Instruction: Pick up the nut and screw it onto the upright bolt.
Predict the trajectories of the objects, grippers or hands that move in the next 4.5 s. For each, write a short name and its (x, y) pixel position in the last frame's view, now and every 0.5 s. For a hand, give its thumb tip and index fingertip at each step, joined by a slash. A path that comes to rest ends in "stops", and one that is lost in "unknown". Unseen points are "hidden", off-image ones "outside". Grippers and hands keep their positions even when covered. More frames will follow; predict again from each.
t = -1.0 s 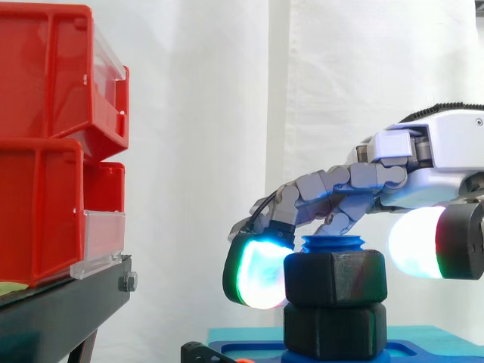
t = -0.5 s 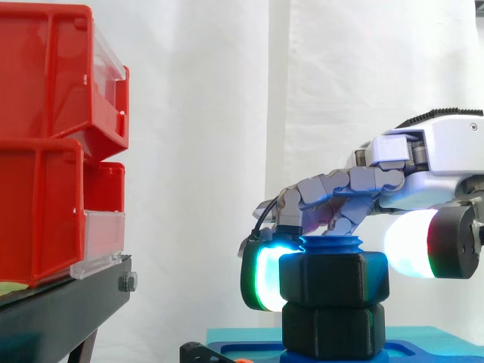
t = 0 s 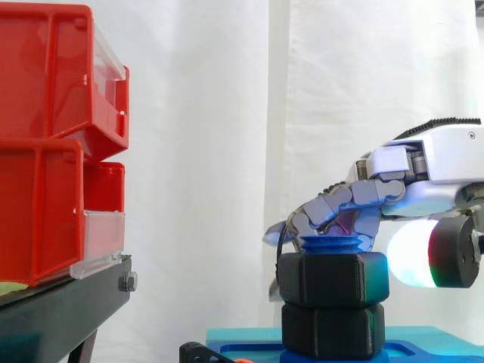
five-fingered robot hand: (397, 255)/(304, 301) (395, 254)/(279, 306) (395, 233)/(273, 282) (407, 159)/(294, 212) (380, 89)/(294, 157) (365, 55)/(283, 139) (361, 40)/(284, 132) stops

